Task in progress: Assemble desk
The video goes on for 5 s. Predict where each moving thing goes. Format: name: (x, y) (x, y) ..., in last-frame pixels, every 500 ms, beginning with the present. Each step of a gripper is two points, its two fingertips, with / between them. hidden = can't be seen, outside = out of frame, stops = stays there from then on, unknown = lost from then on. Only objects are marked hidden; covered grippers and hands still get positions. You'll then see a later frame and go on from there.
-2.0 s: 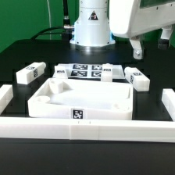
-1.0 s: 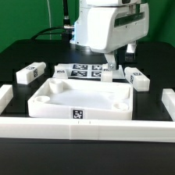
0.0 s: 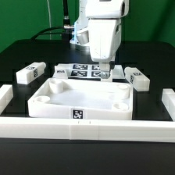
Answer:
white square tabletop: (83, 98) (83, 98) (83, 98) (83, 98) (83, 99) (83, 99) (90, 102) (97, 104) (107, 106) (116, 107) (120, 108)
gripper: (106, 77)/(109, 69) (101, 86)/(103, 77) (97, 94)/(100, 84) (98, 93)/(99, 87) (98, 91)/(99, 90) (98, 91)/(99, 90) (102, 92)/(102, 91) (107, 93)/(107, 92) (115, 95)/(114, 93) (124, 95)/(124, 94) (125, 96)/(124, 95)

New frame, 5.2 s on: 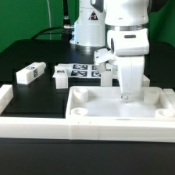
gripper: (125, 98)/(124, 92) (126, 95)/(124, 84) (126, 79)/(132, 71) (129, 77)/(137, 69) (124, 77)/(141, 70) (126, 77)/(151, 73) (129, 77)/(156, 74) (131, 78)/(157, 74) (138, 78)/(163, 74) (135, 74)/(160, 71) (133, 70)/(158, 67)

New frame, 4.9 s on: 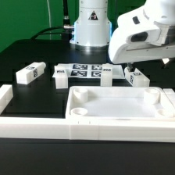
white table leg: (137, 78) (137, 78) (137, 78) (137, 78) hidden hidden hidden (141, 74) (145, 66) (150, 58) (155, 51)
gripper: (134, 71)/(158, 68) (130, 73)/(154, 69) (129, 73)/(153, 69) (130, 77)/(154, 74) (128, 80)/(151, 76) (130, 80)/(149, 77) (135, 79)/(145, 77) (138, 69)/(149, 68) (141, 67)/(152, 65) (147, 55)/(159, 53) (151, 50)/(163, 49)

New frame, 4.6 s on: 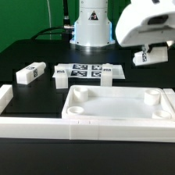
white table leg: (151, 56) (156, 50) (161, 43) (163, 49) (163, 51) (171, 66) (171, 74) (170, 79) (169, 82) (169, 84) (169, 86)
gripper: (148, 50)/(160, 48) (153, 51)/(165, 50) (155, 30)/(168, 29) (159, 30)/(173, 29) (157, 32)/(171, 31) (165, 48)/outside (166, 51)/outside (163, 59)/outside (163, 61)/outside (162, 66)/outside (164, 68)/outside

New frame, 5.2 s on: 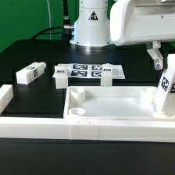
white table leg: (170, 87) (169, 86) (168, 86) (165, 86) (164, 85) stops
gripper: (165, 68)/outside (163, 67)/outside (163, 67)/outside (158, 67)/(172, 66) (156, 67)/(173, 66) (154, 62)/outside (155, 47)/outside (156, 55)/outside (160, 54)/outside (160, 58)/outside (154, 60)/outside

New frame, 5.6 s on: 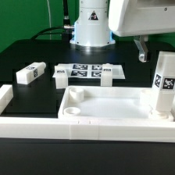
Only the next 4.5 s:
white square tabletop: (114, 108) (114, 108) (115, 108) (115, 108) (118, 108) (121, 108) stops
white table leg: (164, 84) (163, 84) (162, 84) (162, 84) (165, 84) (168, 83) (170, 83) stops
gripper: (149, 60)/outside (145, 66)/outside (154, 66)/(168, 64) (155, 66)/(170, 64) (158, 66)/outside (164, 65)/outside (160, 64)/outside (155, 65)/outside (157, 66)/outside (159, 69)/outside

